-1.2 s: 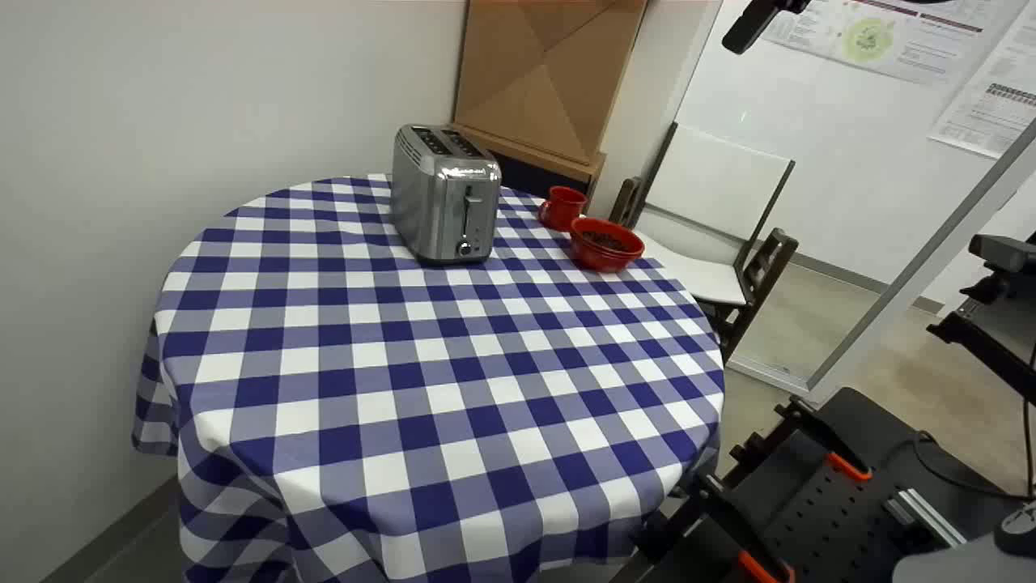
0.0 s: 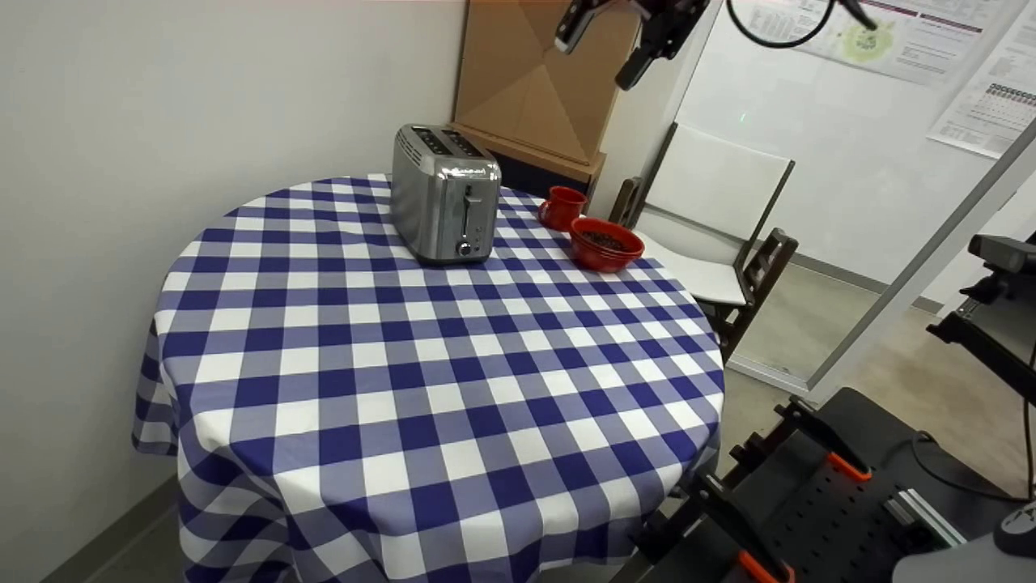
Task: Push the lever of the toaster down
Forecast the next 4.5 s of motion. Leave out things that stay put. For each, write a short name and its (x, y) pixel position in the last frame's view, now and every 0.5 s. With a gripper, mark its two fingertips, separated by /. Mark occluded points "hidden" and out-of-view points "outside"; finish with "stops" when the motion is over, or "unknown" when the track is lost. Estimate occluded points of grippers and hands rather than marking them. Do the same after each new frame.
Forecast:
toaster lever: (473, 199) (473, 199) (473, 199) (473, 199) (472, 201) (470, 218) (468, 233) stops
black robot gripper: (562, 47)/(623, 84) (489, 122)/(533, 134) (486, 154)/(492, 155) (480, 168)/(486, 170) (473, 185)/(480, 186) (465, 209)/(472, 211) (458, 230)/(465, 232) (454, 226)/(467, 229) (443, 201)/(484, 212) (489, 156)/(541, 165)

